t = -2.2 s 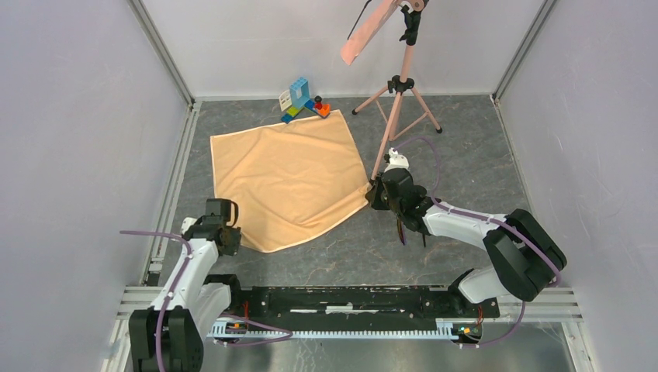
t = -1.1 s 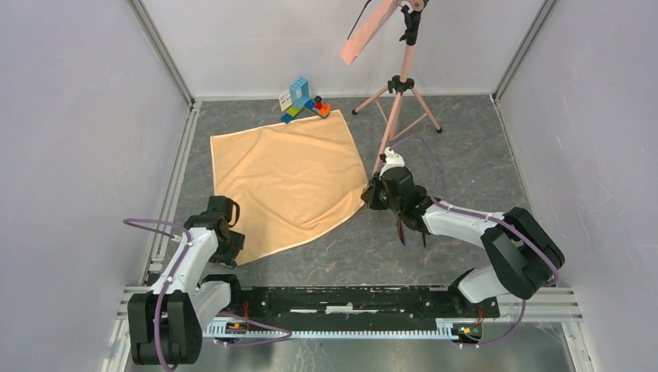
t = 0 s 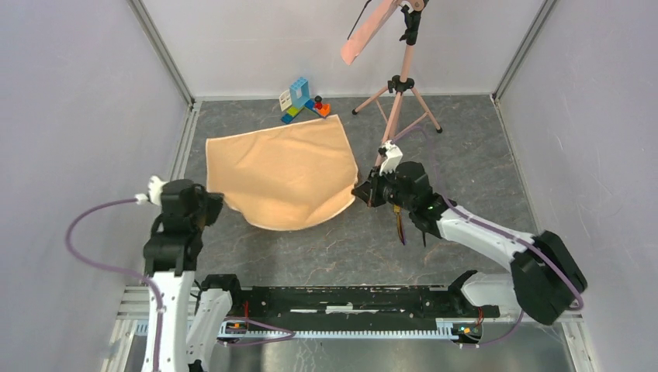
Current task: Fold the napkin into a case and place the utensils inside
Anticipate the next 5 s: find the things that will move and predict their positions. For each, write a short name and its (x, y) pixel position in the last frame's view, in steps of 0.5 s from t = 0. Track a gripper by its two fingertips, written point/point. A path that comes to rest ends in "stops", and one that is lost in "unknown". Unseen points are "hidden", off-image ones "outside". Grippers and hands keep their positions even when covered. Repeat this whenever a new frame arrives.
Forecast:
peach cloth napkin: (285, 172) (245, 195) (266, 213) (282, 203) (284, 182) (283, 189) (283, 194) (282, 197) (282, 197) stops
robot's left gripper: (220, 194)/(220, 194) (109, 176)/(109, 176) (173, 137)/(173, 137) (213, 138)/(213, 138) (219, 138)/(219, 138) (222, 180)/(222, 180) (211, 199)/(211, 199) (210, 210)/(210, 210) (208, 213)/(212, 210) (210, 213)/(210, 213) (208, 216)/(208, 216)
robot's right gripper: (353, 190)/(353, 190) (388, 162)/(388, 162) (349, 138)/(349, 138) (344, 130)/(344, 130) (340, 137)/(340, 137) (341, 176)/(341, 176) (344, 194)/(344, 194) (343, 207)/(343, 207) stops

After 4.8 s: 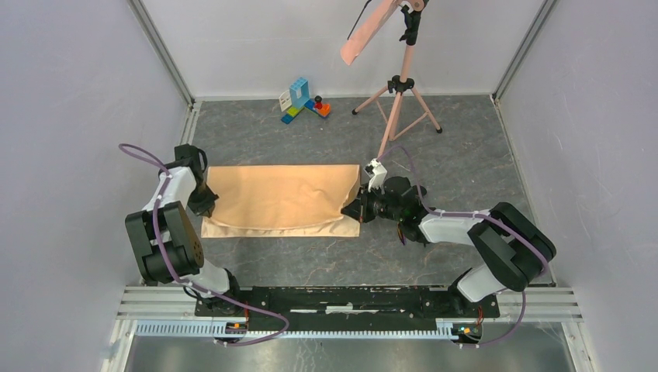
robot's left gripper: (208, 215)/(208, 215) (205, 216)/(205, 216) (202, 218)/(202, 218) (207, 226)/(207, 226) (207, 227)/(207, 227) (205, 193)/(205, 193) (200, 136)/(200, 136) (209, 175)/(209, 175) (201, 216)/(201, 216) (197, 224)/(197, 224) (196, 225)/(196, 225)
robot's right gripper: (342, 211)/(342, 211) (340, 210)/(340, 210) (341, 211)/(341, 211) (343, 220)/(343, 220) (341, 221)/(341, 221) (336, 185)/(336, 185) (330, 131)/(330, 131) (329, 172)/(329, 172) (331, 205)/(331, 205) stops

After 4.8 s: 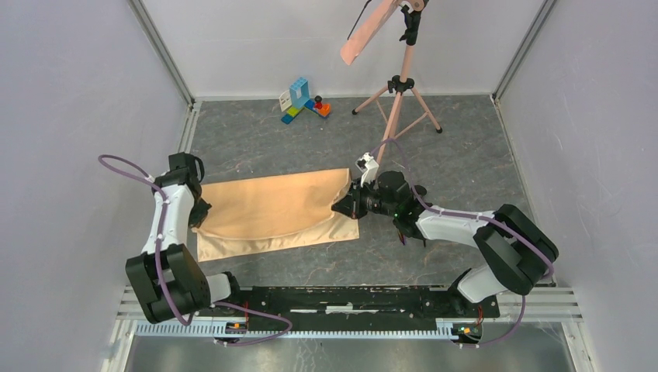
robot's left gripper: (196, 226)/(196, 226) (194, 226)/(194, 226) (200, 231)/(200, 231) (203, 234)/(204, 233) (194, 226)/(214, 203) (221, 204)/(239, 183) (229, 206)/(249, 188) (235, 203)/(257, 188) stops
robot's right gripper: (332, 207)/(332, 207) (332, 206)/(332, 206) (333, 212)/(333, 212) (334, 216)/(334, 216) (340, 212)/(355, 202) (333, 190)/(346, 185) (343, 178)/(355, 175) (339, 177)/(349, 174) (343, 181)/(350, 179) (347, 173)/(347, 173) (348, 167)/(348, 167)

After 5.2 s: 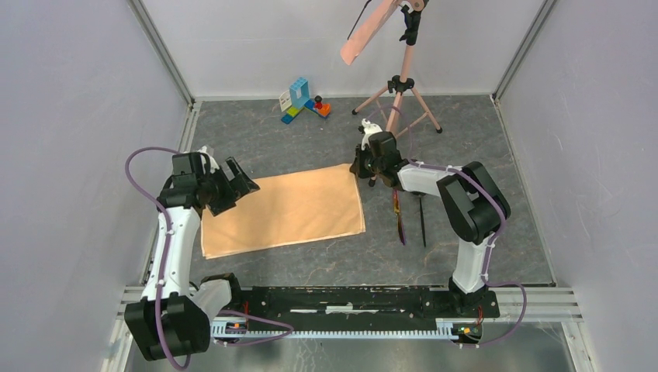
peach cloth napkin: (281, 210) (283, 207) (283, 208) (283, 208) (297, 210) (296, 212) (293, 213) (290, 214) stops
robot's left gripper: (236, 202)/(257, 187) (239, 203)/(260, 189) (232, 210)/(253, 192) (230, 216)/(251, 197) (233, 221)/(254, 202) (230, 223)/(250, 205) (220, 217)/(241, 199) (220, 192)/(237, 172) (218, 196)/(233, 176) (215, 191)/(231, 171) (244, 163)/(265, 149)
robot's right gripper: (352, 169)/(352, 169) (347, 158)/(347, 158) (346, 163)/(358, 160) (349, 212)/(352, 210) (375, 218)/(379, 217) (362, 218)/(370, 215) (355, 213)/(367, 207) (329, 165)/(343, 160) (335, 169)/(347, 166) (338, 159)/(355, 154) (332, 178)/(354, 170)

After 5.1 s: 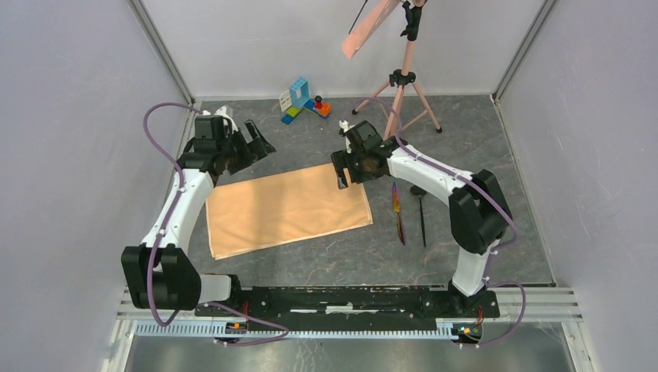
peach cloth napkin: (287, 210) (287, 210) (287, 210) (287, 210) (286, 210) (284, 211) (284, 211) (285, 210) (293, 208) (301, 204) (291, 209)
robot's left gripper: (250, 162)/(273, 150) (259, 157)/(280, 147) (262, 157)/(283, 148) (263, 156)/(283, 147) (263, 156)/(284, 147) (264, 156)/(284, 147) (265, 156)/(285, 147) (265, 156)/(285, 148) (265, 156)/(285, 148) (263, 157)/(283, 148) (252, 156)/(272, 145)
robot's right gripper: (341, 186)/(363, 179) (356, 196)/(374, 190) (358, 195)/(371, 191) (362, 195)/(368, 193) (359, 195)/(367, 192) (353, 196)/(366, 192) (355, 197)/(365, 194) (359, 196)/(359, 196) (367, 184)/(367, 184) (373, 169)/(373, 169) (323, 174)/(323, 174)

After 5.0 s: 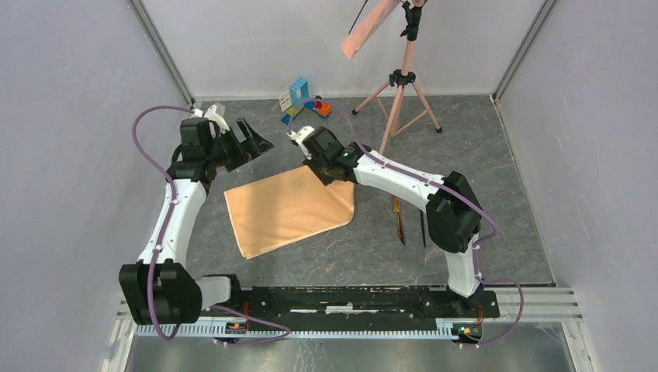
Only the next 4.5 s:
peach cloth napkin: (291, 209) (271, 215) (260, 223) (260, 223) (267, 218) (277, 213) (286, 208) (284, 212) stops
robot's left gripper: (252, 156)/(272, 145) (234, 163)/(257, 149) (217, 177)/(242, 161) (246, 211)/(253, 199) (286, 206)/(291, 195) (287, 199)/(293, 185) (249, 211)/(253, 198) (248, 214)/(252, 202) stops
robot's right gripper: (324, 174)/(324, 174) (268, 192)/(268, 192) (256, 203)/(256, 203) (281, 191)/(281, 191) (287, 179)/(287, 179) (296, 174)/(296, 174) (287, 183)/(287, 183) (272, 195)/(272, 195) (264, 204)/(264, 204) (256, 209)/(256, 209)

